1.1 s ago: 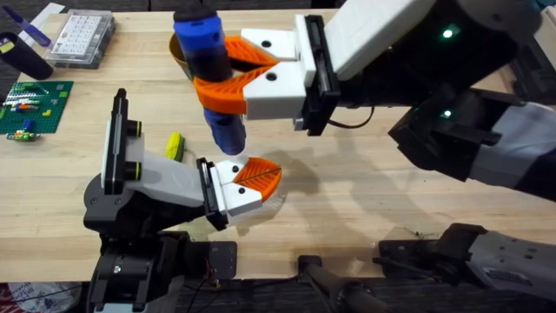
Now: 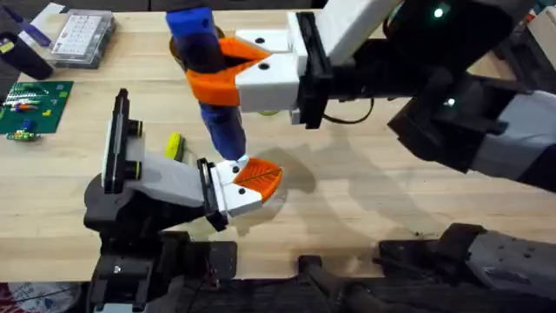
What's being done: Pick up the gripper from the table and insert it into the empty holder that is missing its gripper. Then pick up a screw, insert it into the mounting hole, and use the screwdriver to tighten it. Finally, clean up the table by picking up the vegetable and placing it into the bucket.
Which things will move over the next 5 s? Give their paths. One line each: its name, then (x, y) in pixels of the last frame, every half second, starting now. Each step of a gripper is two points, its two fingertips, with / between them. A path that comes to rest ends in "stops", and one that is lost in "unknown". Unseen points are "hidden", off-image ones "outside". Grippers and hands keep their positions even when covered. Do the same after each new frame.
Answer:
blue electric screwdriver: (207, 77) (194, 66) (181, 54) (184, 80) (184, 85) (182, 87) (179, 90) (178, 91) (181, 94) stops
robot's right gripper: (190, 71)/(190, 69) (176, 68)/(176, 66) (152, 44)/(152, 41) (165, 83)/(164, 81) (165, 89)/(165, 87) (161, 95)/(160, 93) (160, 94)/(160, 92) (161, 95)/(161, 93) (165, 98)/(165, 96) stops

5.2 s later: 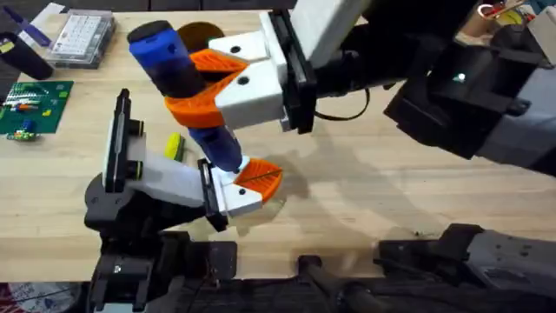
blue electric screwdriver: (185, 93) (187, 92) (190, 90) (192, 90) (196, 89) (200, 87) (197, 68) (198, 33) (222, 45) (269, 60) (313, 57)
robot's right gripper: (170, 97)/(170, 95) (170, 96)/(170, 94) (175, 93)/(175, 92) (180, 92)/(181, 91) (183, 90)/(184, 89) (189, 88)/(190, 86) (182, 73)/(182, 72) outside (190, 35)/(191, 33) (273, 41)/(273, 40) (305, 51)/(305, 50)

